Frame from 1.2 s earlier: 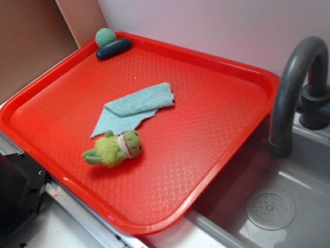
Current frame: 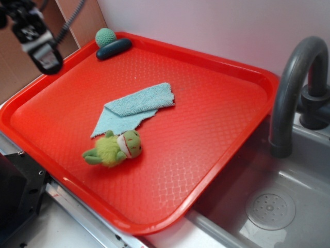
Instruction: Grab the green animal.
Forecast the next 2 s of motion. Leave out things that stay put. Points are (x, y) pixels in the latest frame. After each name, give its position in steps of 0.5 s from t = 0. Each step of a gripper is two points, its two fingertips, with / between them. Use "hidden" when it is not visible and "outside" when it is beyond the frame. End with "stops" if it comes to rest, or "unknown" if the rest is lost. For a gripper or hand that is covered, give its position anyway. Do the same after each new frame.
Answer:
green plush frog: (113, 148) (113, 148) (112, 148) (109, 148) (110, 122)
black robot gripper: (53, 72)/(55, 63) (81, 124)/(82, 102) (110, 176)/(110, 141) (113, 172)/(111, 145) (122, 138)/(118, 118)

